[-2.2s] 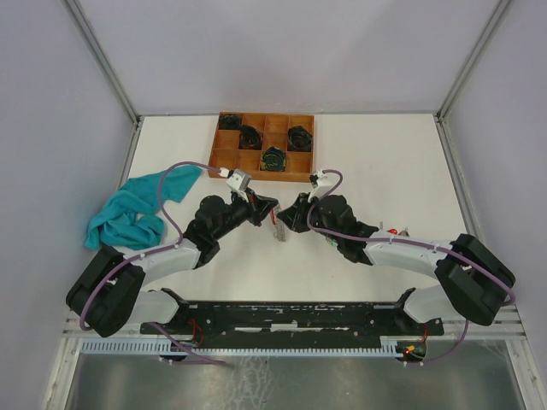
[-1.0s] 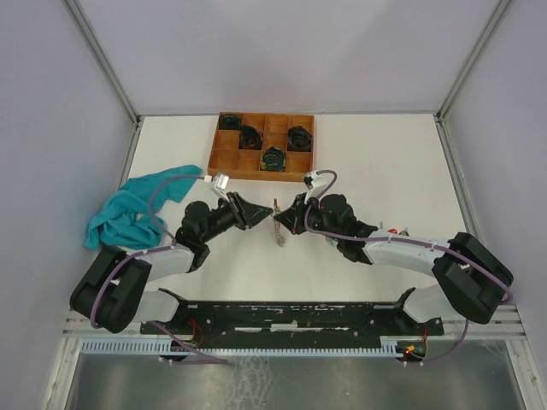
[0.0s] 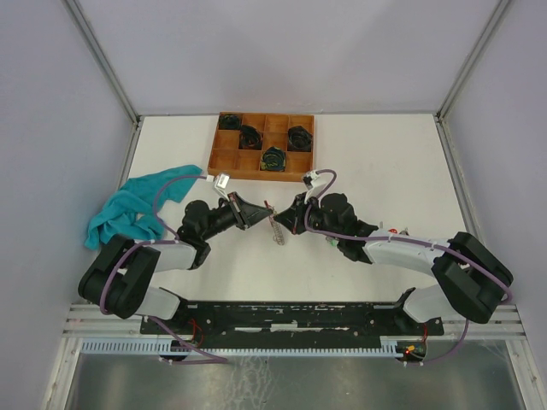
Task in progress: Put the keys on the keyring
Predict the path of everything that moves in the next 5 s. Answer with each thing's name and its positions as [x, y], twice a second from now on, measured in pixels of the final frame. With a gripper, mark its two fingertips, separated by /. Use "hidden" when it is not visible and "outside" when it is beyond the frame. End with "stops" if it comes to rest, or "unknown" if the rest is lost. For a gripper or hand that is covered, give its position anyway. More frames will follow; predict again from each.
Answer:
metal keyring holder with red handle: [274, 223] [274, 230] [275, 226] [279, 225] [279, 225] [277, 223] [277, 224] [281, 226] [284, 233] [278, 237] [270, 247]
robot's right gripper: [275, 217]/[275, 217] [284, 221]/[291, 212] [283, 230]/[285, 218] [277, 230]/[277, 223] [280, 225]/[281, 217] [285, 210]/[289, 199] [288, 209]/[292, 199] [287, 212]/[291, 202] [289, 211]/[292, 203] [283, 227]/[287, 219] [285, 220]/[289, 214]

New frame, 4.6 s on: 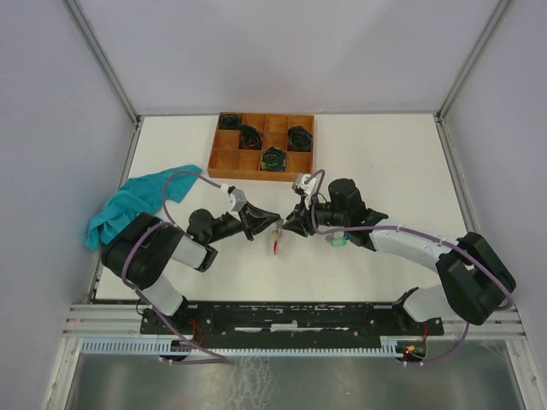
metal keyring holder with red handle: [277, 237] [267, 248] [253, 254] [251, 256] [261, 244] [276, 236] [278, 236] stops
robot's left gripper: [280, 216]/[280, 216] [280, 216]/[280, 216] [263, 206]/[266, 209] [226, 214]/[237, 212] [232, 233]/[243, 230] [240, 243]/[249, 240] [254, 244]/[257, 244] [275, 248]/[280, 248] [253, 242]/[259, 240] stops
robot's right gripper: [283, 226]/[286, 219] [284, 219]/[290, 212] [273, 247]/[281, 239] [250, 263]/[256, 256] [275, 239]/[283, 234] [279, 239]/[287, 233] [274, 239]/[283, 233] [275, 239]/[283, 234] [269, 246]/[277, 242] [264, 247]/[270, 245] [275, 242]/[281, 240]

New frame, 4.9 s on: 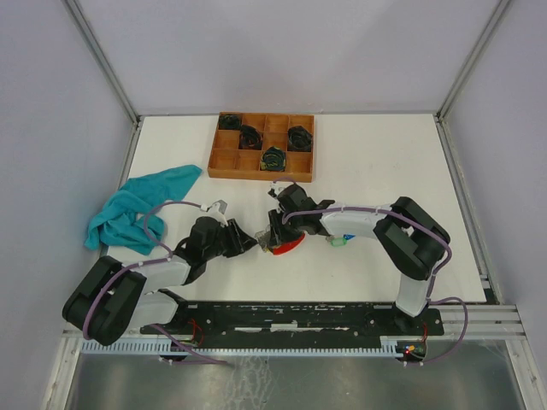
metal keyring holder with red handle: [280, 239] [291, 236] [292, 236] [293, 236] [293, 236] [292, 234] [291, 230] [285, 232] [280, 235] [279, 234] [284, 237]
robot's left gripper: [250, 243]/[256, 241] [250, 241]/[255, 239] [260, 241]/[265, 240] [269, 240]/[272, 240] [271, 242]/[273, 242] [271, 246]/[271, 246] [272, 226]/[272, 226] [277, 209]/[277, 209] [279, 216]/[279, 216] stops
robot's right gripper: [271, 243]/[277, 241] [275, 237]/[281, 234] [269, 237]/[275, 232] [281, 237]/[287, 232] [283, 236]/[289, 231] [285, 231]/[292, 226] [288, 218]/[295, 212] [288, 219]/[294, 210] [284, 215]/[287, 206] [285, 222]/[286, 215] [284, 222]/[284, 218]

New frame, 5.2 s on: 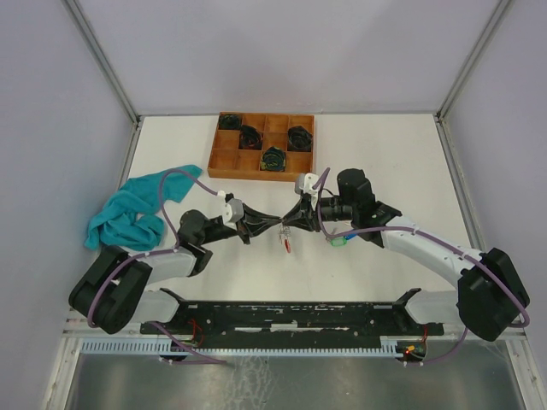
metal keyring holder with red handle: [285, 237] [287, 240] [289, 242] [290, 245] [289, 247] stops
robot's left gripper: [281, 219]/[281, 219] [281, 220]/[282, 222] [280, 220]/[282, 227] [284, 225]/[285, 231] [287, 226]/[287, 232] [287, 228]/[287, 233] [285, 230]/[285, 235] [285, 232]/[285, 234] stops
robot's right gripper: [283, 222]/[284, 218] [284, 222]/[284, 222] [292, 226]/[292, 226] [293, 231]/[293, 231] [293, 234]/[293, 234] [294, 234]/[294, 234] [290, 233]/[290, 233] [287, 233]/[287, 233] [287, 234]/[287, 230] [296, 231]/[299, 223] [286, 229]/[289, 222]

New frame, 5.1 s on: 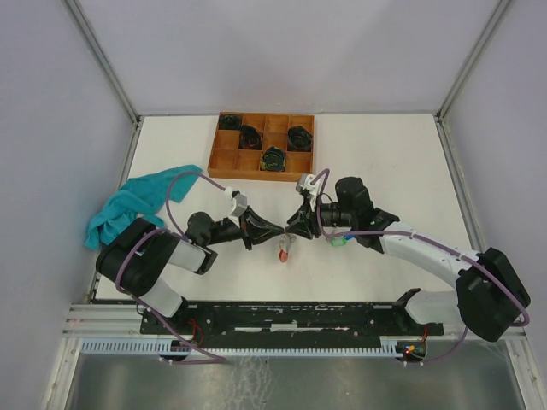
metal keyring holder with red handle: [285, 247] [285, 245] [284, 244] [287, 245] [290, 246] [290, 246] [287, 247] [285, 247] [285, 242] [284, 233] [284, 236]
robot's left gripper: [284, 230]/[284, 230] [284, 230]/[284, 230] [284, 228]/[284, 234] [284, 230]/[285, 235] [284, 230]/[285, 235] [284, 228]/[285, 232] [285, 228]/[285, 232] [287, 231]/[287, 231] [285, 225]/[285, 225] [282, 217]/[282, 217] [282, 218]/[282, 218]
robot's right gripper: [285, 229]/[287, 222] [287, 230]/[287, 230] [289, 226]/[289, 226] [294, 232]/[294, 232] [293, 231]/[293, 231] [290, 231]/[290, 231] [288, 232]/[288, 232] [288, 232]/[288, 231] [296, 222]/[304, 202] [287, 225]/[304, 202] [289, 217]/[297, 201]

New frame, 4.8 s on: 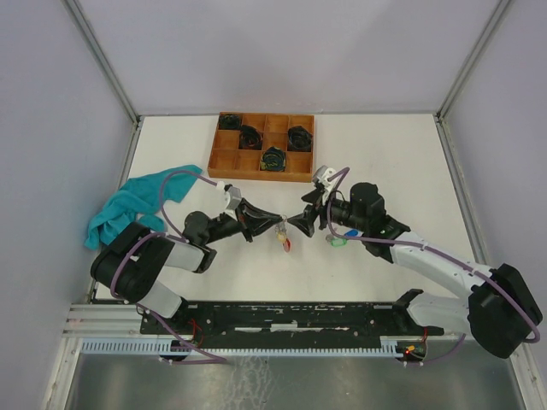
metal keyring holder with red handle: [284, 235] [284, 237] [284, 239] [286, 241] [287, 243] [287, 243] [284, 238] [279, 230] [277, 228] stops
robot's left gripper: [282, 217]/[282, 217] [283, 219]/[283, 219] [283, 219]/[283, 219] [285, 222]/[285, 225] [287, 225]/[287, 227] [288, 229]/[288, 229] [282, 219]/[282, 219] [275, 212]/[275, 212] stops
robot's right gripper: [288, 219]/[301, 198] [289, 225]/[291, 214] [286, 222]/[287, 219] [288, 222]/[288, 222] [289, 226]/[289, 226] [289, 227]/[289, 227] [303, 221]/[311, 208] [330, 226]/[345, 218] [348, 226]/[360, 225] [356, 227]/[361, 227] [362, 227]/[362, 227]

